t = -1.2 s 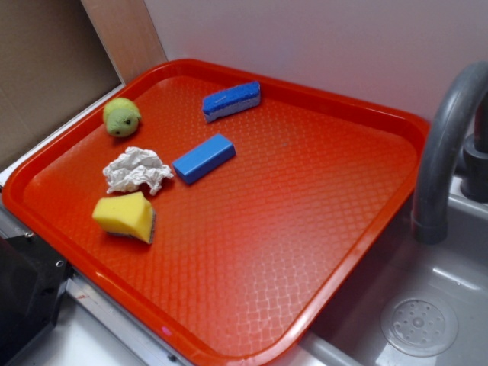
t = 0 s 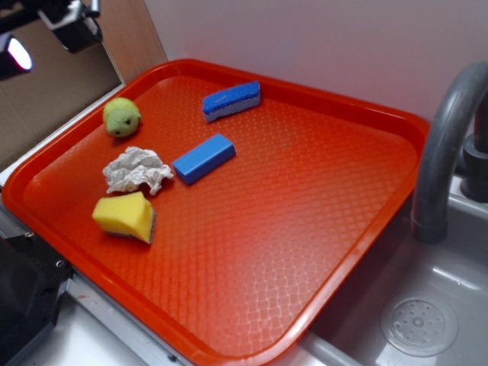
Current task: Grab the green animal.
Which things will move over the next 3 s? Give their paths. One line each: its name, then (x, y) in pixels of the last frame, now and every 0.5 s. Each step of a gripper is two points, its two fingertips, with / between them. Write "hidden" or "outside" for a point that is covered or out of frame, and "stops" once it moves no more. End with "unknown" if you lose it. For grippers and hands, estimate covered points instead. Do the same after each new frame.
green plush turtle: (122, 117) (122, 117) (122, 117) (121, 119) (118, 118) (88, 59) (70, 24)
robot's right gripper: (25, 67)/(81, 47) (60, 80)/(109, 58) (81, 102)/(126, 81) (97, 126)/(142, 109) (105, 116)/(140, 105) (103, 54)/(136, 50) (85, 3)/(107, 1)

